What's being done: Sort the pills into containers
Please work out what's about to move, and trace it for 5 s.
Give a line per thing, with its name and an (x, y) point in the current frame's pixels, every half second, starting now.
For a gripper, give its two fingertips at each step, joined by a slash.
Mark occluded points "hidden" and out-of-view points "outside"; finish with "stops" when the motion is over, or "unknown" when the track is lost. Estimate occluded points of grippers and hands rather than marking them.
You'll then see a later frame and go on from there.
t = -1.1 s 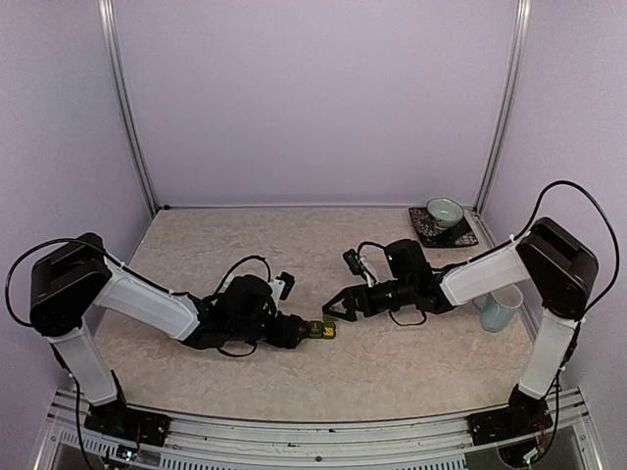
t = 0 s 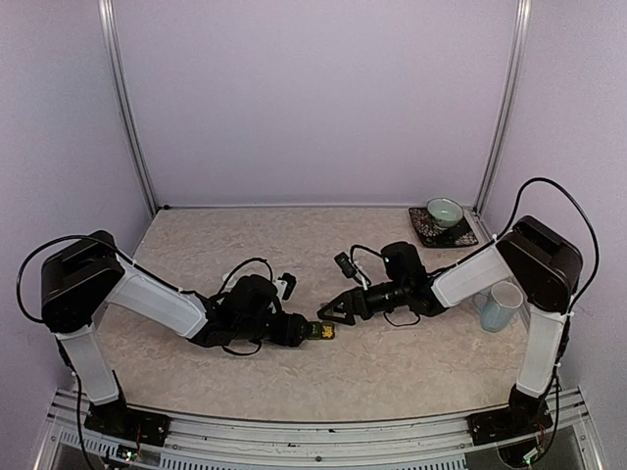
robot's left gripper: (289, 323)/(311, 329) (292, 321)/(313, 325) (293, 321)/(314, 325) (293, 320)/(314, 324) (293, 320)/(314, 324) (293, 319)/(313, 323) (293, 319)/(313, 323) (292, 319)/(313, 323) (292, 318)/(313, 322) (289, 317)/(311, 321) (273, 289)/(300, 291)
robot's right gripper: (320, 314)/(332, 308) (321, 314)/(331, 306) (325, 318)/(330, 310) (329, 327)/(333, 322) (328, 335)/(334, 330) (330, 317)/(336, 311) (318, 309)/(325, 306) (318, 326)/(324, 322) (317, 336)/(322, 332) (316, 343)/(321, 339) (302, 318)/(307, 317)

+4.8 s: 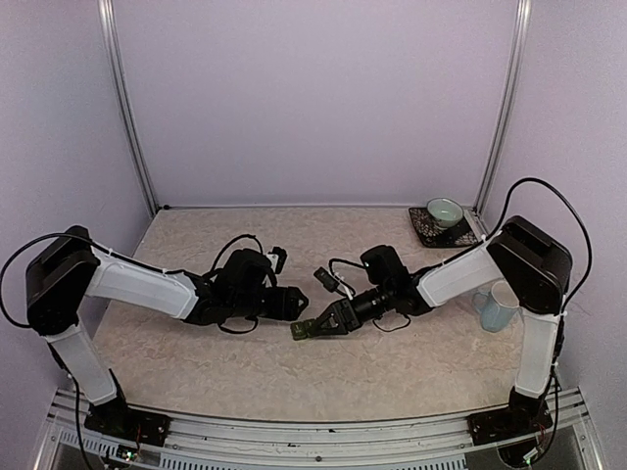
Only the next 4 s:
robot's left gripper: (281, 300)/(307, 303) (263, 301)/(290, 304) (254, 300)/(280, 301) (252, 301)/(278, 301) (241, 291)/(267, 290) (240, 293)/(266, 292) (248, 308)/(281, 307) (286, 334)/(318, 333) (297, 335)/(328, 332)
robot's right gripper: (310, 332)/(315, 330) (297, 322)/(303, 322) (292, 325)/(298, 323) (291, 326)/(297, 322) (283, 326)/(288, 322) (283, 327)/(287, 322) (305, 298)/(314, 280) (348, 297)/(365, 276) (359, 287)/(379, 267)

